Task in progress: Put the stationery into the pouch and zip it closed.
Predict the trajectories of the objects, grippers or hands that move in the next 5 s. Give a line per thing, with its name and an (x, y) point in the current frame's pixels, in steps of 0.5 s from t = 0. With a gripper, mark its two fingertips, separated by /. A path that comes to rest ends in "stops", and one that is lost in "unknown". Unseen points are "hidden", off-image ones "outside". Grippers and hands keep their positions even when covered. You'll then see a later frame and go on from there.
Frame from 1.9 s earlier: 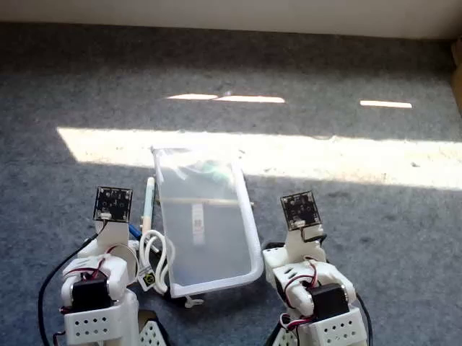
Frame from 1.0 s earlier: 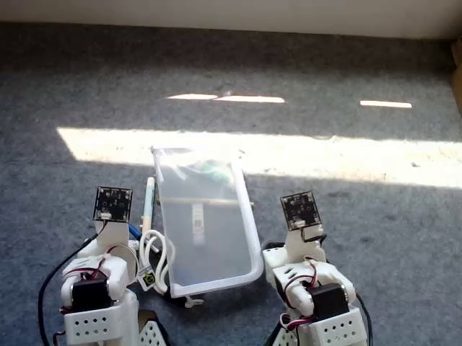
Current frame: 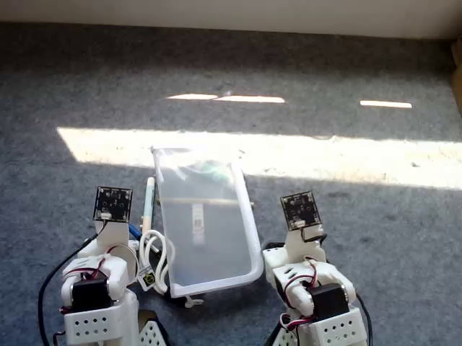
translucent zipper pouch: (206, 221) (206, 221) (206, 221) (206, 221) (206, 221) (206, 221) (206, 221) (206, 221) (206, 221) (209, 209) (213, 194)
coiled white cable: (157, 265) (157, 265) (157, 265) (157, 265) (157, 265) (157, 265) (157, 265) (157, 265) (157, 265) (160, 257) (163, 247)
right gripper: (282, 245)/(290, 244) (294, 243)/(303, 243) (306, 242)/(315, 242) (312, 233)/(321, 235) (313, 235)/(321, 235) (291, 250)/(299, 248) (263, 267)/(272, 264) (235, 284)/(244, 280) (221, 292)/(229, 286) (216, 288)/(224, 282) (228, 270)/(237, 265)

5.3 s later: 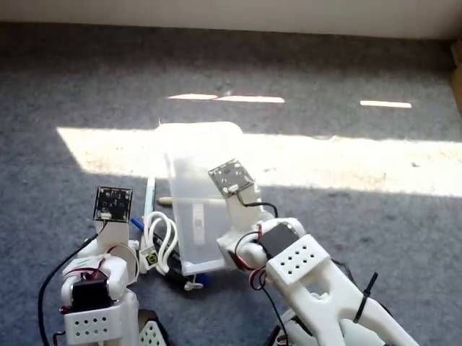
translucent zipper pouch: (214, 195) (213, 202) (216, 186) (210, 176) (197, 170) (185, 163) stops
coiled white cable: (161, 247) (159, 250) (159, 242) (159, 236) (158, 231) (158, 226) (158, 226) (157, 224) (156, 219) (170, 220) (174, 221)
blue ballpoint pen: (170, 251) (169, 253) (171, 246) (173, 240) (173, 234) (173, 228) (173, 228) (173, 227) stops
white eraser: (198, 223) (198, 223) (198, 223) (197, 219) (197, 212) (196, 205) (196, 205) (196, 205) (195, 205) (198, 205) (199, 205)
tan pen: (206, 202) (206, 202) (206, 202) hidden hidden hidden hidden hidden hidden (203, 187) (203, 187)
right gripper: (238, 262)/(247, 257) (224, 283)/(232, 278) (226, 264)/(235, 259) (225, 252)/(235, 247) (223, 246)/(235, 240) (220, 239)/(235, 234) (209, 242)/(226, 235) (204, 241)/(222, 234) (204, 239)/(221, 231) (214, 233)/(230, 223) (219, 232)/(238, 226)

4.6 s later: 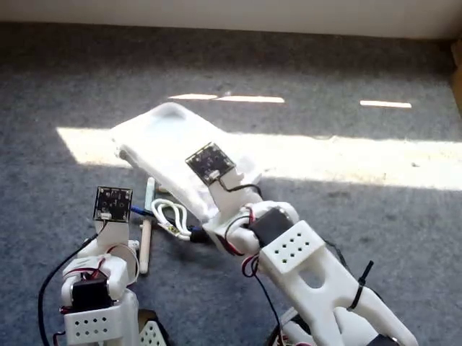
blue ballpoint pen: (174, 223) (174, 223) (174, 223) (174, 223) (174, 223) (174, 223) (173, 220) (173, 218) stops
right gripper: (216, 232)/(232, 221) (220, 232)/(239, 227) (210, 233)/(231, 233) (199, 233)/(221, 235) (200, 233)/(221, 236) (200, 236)/(220, 239) (201, 236)/(217, 239) (200, 232)/(211, 234) stops

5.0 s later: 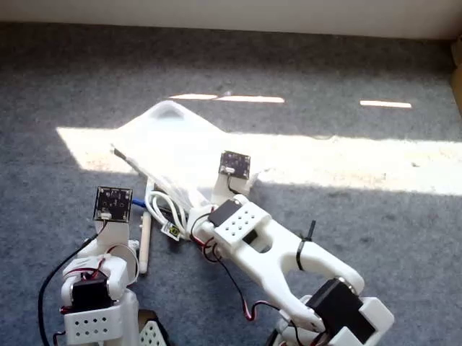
translucent zipper pouch: (185, 160) (185, 164) (189, 167) (191, 172) stops
coiled white cable: (168, 216) (178, 241) (200, 263) (234, 286) (242, 288) stops
right gripper: (201, 231)/(207, 234) (217, 239)/(224, 237) (234, 243)/(241, 238) (251, 249)/(254, 242) (251, 247)/(261, 235) (252, 244)/(269, 233) (248, 249)/(267, 241) (245, 249)/(263, 241) (246, 250)/(263, 243) (246, 250)/(261, 244) (248, 249)/(256, 245)

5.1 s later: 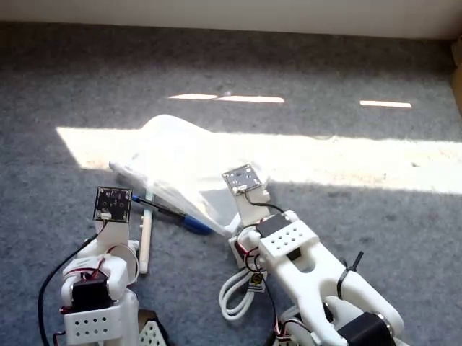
translucent zipper pouch: (191, 172) (184, 174) (180, 172) (177, 169) (174, 167) (171, 165) (168, 162) (165, 159) (163, 159) (159, 157) (155, 153)
coiled white cable: (242, 288) (245, 292) (236, 282) (225, 269) (215, 259) (208, 251) (201, 244) (195, 240) stops
left gripper: (121, 241)/(130, 241) (121, 241)/(130, 241) (121, 241)/(130, 241) (121, 241)/(130, 241) (119, 238)/(128, 239) (91, 218)/(100, 218) (80, 206)/(115, 206) (95, 205)/(155, 209) (111, 203)/(174, 214) (113, 199)/(170, 210) (114, 198)/(153, 203)
right gripper: (248, 249)/(256, 245) (249, 249)/(256, 245) (235, 234)/(242, 229) (216, 221)/(223, 215) (203, 213)/(210, 207) (196, 207)/(204, 201) (192, 198)/(199, 193) (187, 194)/(194, 189) stops

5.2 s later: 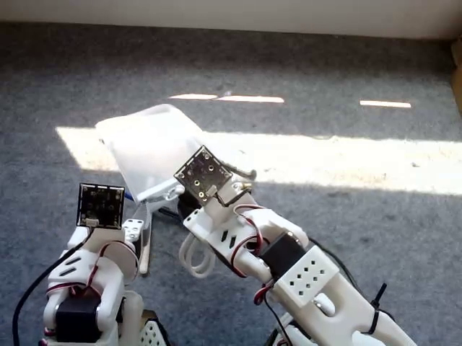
translucent zipper pouch: (154, 152) (160, 154) (165, 156) (170, 160) (166, 167) (152, 169) (151, 173) (148, 175) (143, 169) (141, 167) (139, 167)
coiled white cable: (196, 241) (210, 240) (225, 240) (234, 240) (236, 226) (249, 176) (217, 202) (190, 222) (185, 216) (191, 208) (191, 208)
left gripper: (117, 197)/(146, 202) (118, 198)/(150, 203) (119, 198)/(154, 204) (119, 198)/(152, 203) (114, 195)/(127, 197) (100, 195)/(105, 194) (99, 186)/(105, 187) (97, 179)/(103, 179) (91, 178)/(98, 177) (90, 180)/(96, 178) (87, 180)/(93, 178)
right gripper: (183, 195)/(190, 190) (201, 193)/(208, 188) (219, 191)/(227, 187) (230, 190)/(239, 186) (232, 188)/(249, 180) (251, 179)/(285, 166) (252, 180)/(284, 170) (253, 181)/(282, 174) (247, 180)/(272, 172) (232, 167)/(253, 154) (221, 170)/(238, 155)

